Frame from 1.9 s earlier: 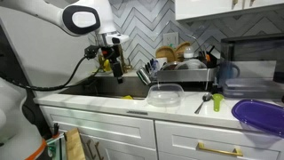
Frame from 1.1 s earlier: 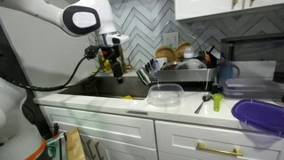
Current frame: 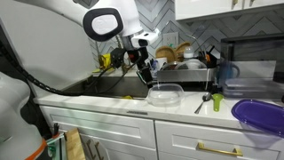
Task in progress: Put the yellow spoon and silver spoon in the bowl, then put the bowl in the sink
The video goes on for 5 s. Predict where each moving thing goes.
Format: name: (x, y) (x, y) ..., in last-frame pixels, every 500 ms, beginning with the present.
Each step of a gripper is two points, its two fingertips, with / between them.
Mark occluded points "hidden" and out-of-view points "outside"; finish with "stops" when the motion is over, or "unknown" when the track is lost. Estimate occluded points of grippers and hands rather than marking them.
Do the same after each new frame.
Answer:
gripper: (151, 88)/(145, 79) (151, 87)/(145, 79) (151, 87)/(146, 78) (162, 81)/(152, 70) (171, 78)/(158, 69) (189, 89)/(170, 78) (207, 98)/(183, 88) (213, 100)/(188, 90) (215, 100)/(192, 91) (220, 103)/(199, 95) (214, 104)/(202, 100)

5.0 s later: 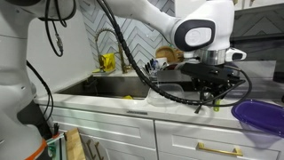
silver spoon: (204, 102) (204, 102) (204, 102) (204, 102) (204, 102) (199, 97) (193, 86) (185, 82) (176, 80) (172, 82) (167, 85)
gripper: (214, 104)/(202, 100) (210, 105)/(195, 99) (206, 108)/(198, 104) (207, 107)/(200, 105) (204, 107)/(203, 106) (200, 100)/(198, 99) (195, 87)/(193, 87) (179, 82)/(178, 81) (177, 82)/(176, 81) (171, 85)/(170, 85) (167, 88)/(166, 88)

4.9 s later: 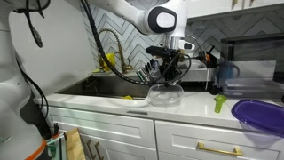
silver spoon: (168, 84) (164, 87) (163, 91) (165, 93) stops
gripper: (168, 88)/(167, 87) (163, 89)/(162, 89) (161, 93)/(161, 92) (165, 94)/(163, 93) (172, 90)/(162, 86) (176, 86)/(162, 82) (189, 86)/(170, 84) (200, 86)/(177, 85) (218, 91)/(192, 87) (235, 98)/(208, 92) (232, 101)/(210, 96)

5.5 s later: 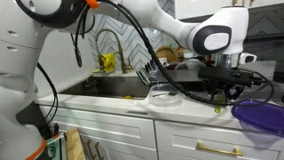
yellow-green measuring spoon: (220, 103) (209, 94) (197, 85) (186, 78) (174, 83) (171, 92) stops
gripper: (226, 106)/(212, 102) (218, 105)/(213, 103) (205, 92)/(200, 91) (188, 81)/(184, 80) (175, 86)/(172, 85) (177, 90)/(167, 84) (191, 94)/(172, 86) (200, 96)/(180, 89) (193, 99)/(178, 93) (185, 100)/(181, 98) (184, 99)/(183, 98)

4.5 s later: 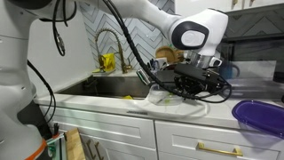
silver spoon: (165, 97) (167, 96) (162, 92) (160, 89) (158, 86) (150, 80) (137, 71) (130, 67) (129, 66) (122, 60) (126, 66)
yellow-green measuring spoon: (170, 95) (170, 94) (167, 90) (164, 88) (162, 85) (155, 80) (141, 71) (134, 66) (133, 64) (125, 59) (128, 65)
clear plastic bowl: (166, 94) (168, 93) (163, 89) (160, 87) (158, 84) (150, 79) (137, 69) (130, 64) (129, 63) (121, 57) (125, 64)
gripper: (185, 100)/(181, 98) (184, 99)/(183, 98) (181, 94)/(179, 93) (176, 89)/(174, 89) (176, 89)/(174, 89) (167, 83)/(166, 83) (152, 73)/(150, 73) (144, 66)/(143, 66) (144, 64)/(143, 64) (136, 58)/(135, 58) (137, 64)/(136, 64)

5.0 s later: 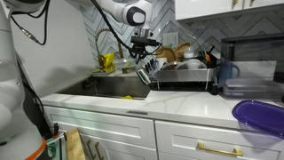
silver spoon: (126, 66) (126, 66) (126, 66) (124, 66) (120, 67) (116, 71) (114, 73) (114, 77) (114, 81) (113, 86) (114, 90)
yellow-green measuring spoon: (128, 65) (128, 65) (128, 65) (127, 65) (122, 66) (118, 70) (117, 72) (116, 76) (116, 81) (115, 85) (117, 90)
clear plastic bowl: (125, 64) (125, 64) (125, 64) (124, 64) (119, 65) (115, 70) (114, 72) (114, 76) (113, 80) (112, 85) (114, 90)
gripper: (137, 64)/(136, 64) (138, 65)/(137, 65) (138, 65)/(137, 65) (133, 64)/(132, 64) (128, 68)/(127, 67) (125, 75)/(125, 74) (125, 76)/(125, 76) (123, 81)/(123, 80) (123, 84)/(122, 84) (121, 90)/(120, 89) (123, 94)/(123, 93)

